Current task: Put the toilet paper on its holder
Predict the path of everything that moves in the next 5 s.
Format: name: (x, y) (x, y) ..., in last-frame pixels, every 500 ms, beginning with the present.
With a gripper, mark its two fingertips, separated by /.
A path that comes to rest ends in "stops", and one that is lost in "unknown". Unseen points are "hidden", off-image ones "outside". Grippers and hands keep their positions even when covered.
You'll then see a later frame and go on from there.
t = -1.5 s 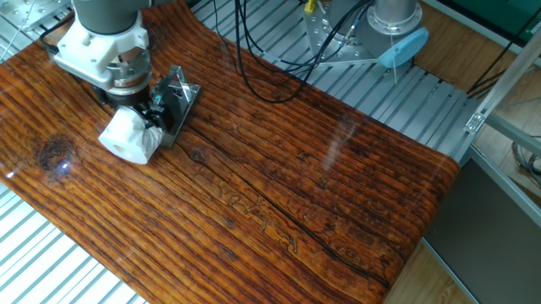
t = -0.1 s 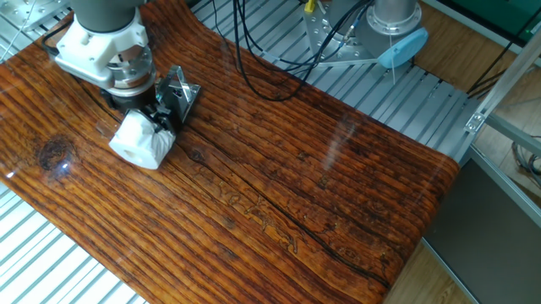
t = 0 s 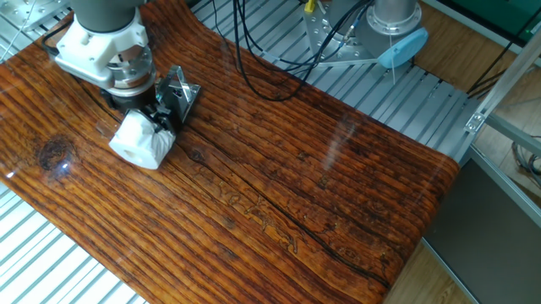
white toilet paper roll: (144, 137) (141, 136) (138, 135) (139, 135) (137, 135) (136, 135) (137, 136) (137, 135) (135, 133) (131, 131) (128, 132)
gripper: (149, 129)/(149, 129) (146, 128)/(146, 128) (143, 127)/(142, 127) (143, 127)/(143, 127) (143, 127)/(143, 127) (140, 127)/(139, 127) (140, 127)/(140, 127) (142, 127)/(142, 127) (140, 125)/(139, 125) (136, 123)/(136, 122) (130, 122)/(130, 121)

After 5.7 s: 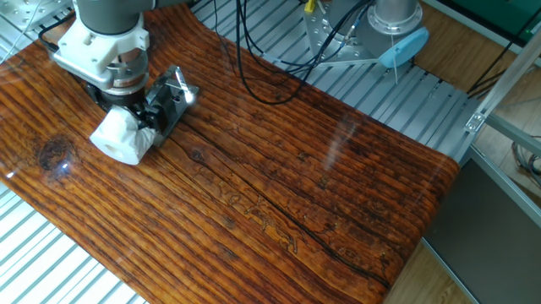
white toilet paper roll: (125, 133) (120, 133) (107, 128) (101, 127) (97, 131) (97, 133) (102, 132) (108, 131) (112, 131) (115, 131) (117, 132)
gripper: (132, 124)/(131, 124) (125, 124)/(125, 123) (114, 120)/(114, 120) (109, 118)/(109, 118) (106, 121)/(105, 121) (104, 124)/(104, 123) (112, 123)/(112, 123) (119, 122)/(118, 122) (124, 122)/(124, 121) (126, 123)/(125, 122) (128, 124)/(127, 124)

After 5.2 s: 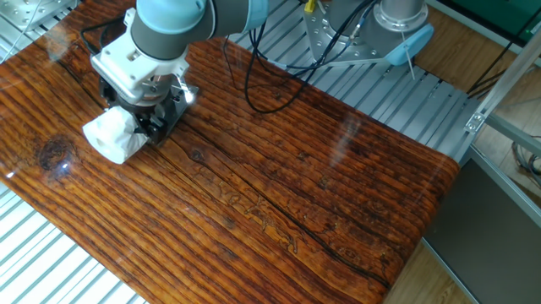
white toilet paper roll: (118, 132) (120, 130) (123, 127) (126, 125) (129, 122) (133, 118) (140, 115) (145, 112) (151, 109) (158, 106) (166, 103)
chrome toilet paper holder: (163, 106) (163, 106) (163, 106) (164, 106) (164, 106) (166, 104) (170, 101) (174, 101) (177, 101) (180, 101) (183, 102)
gripper: (128, 124)/(127, 123) (128, 122)/(128, 121) (132, 120)/(131, 119) (134, 118)/(134, 117) (138, 114)/(138, 114) (142, 109)/(142, 109) (149, 107)/(149, 107) (155, 104)/(155, 103) (162, 101)/(162, 101) (167, 98)/(167, 97) (176, 95)/(175, 95)

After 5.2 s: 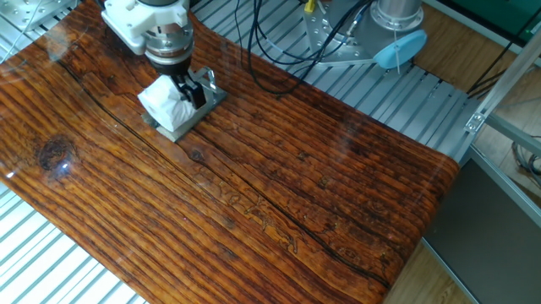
white toilet paper roll: (169, 102) (176, 99) (180, 97) (183, 95) (186, 96) (189, 97) (193, 98) (195, 99) stops
chrome toilet paper holder: (184, 102) (186, 102) (187, 102) (189, 103) (190, 103) (192, 104) (194, 106) stops
gripper: (179, 95)/(179, 94) (186, 92)/(186, 92) (190, 89)/(190, 88) (193, 87)/(193, 87) (200, 94)/(193, 87) (206, 97)/(189, 84) (211, 97)/(189, 84) (214, 97)/(190, 83) (216, 96)/(191, 82) (221, 94)/(192, 80) (218, 89)/(189, 76)

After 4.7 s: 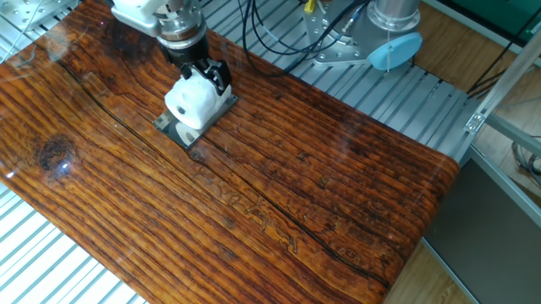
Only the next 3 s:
gripper: (221, 92)/(191, 78) (217, 88)/(189, 76) (214, 88)/(189, 75) (211, 106)/(194, 94) (201, 128)/(193, 121) (183, 139)/(180, 136) (174, 141)/(173, 140)

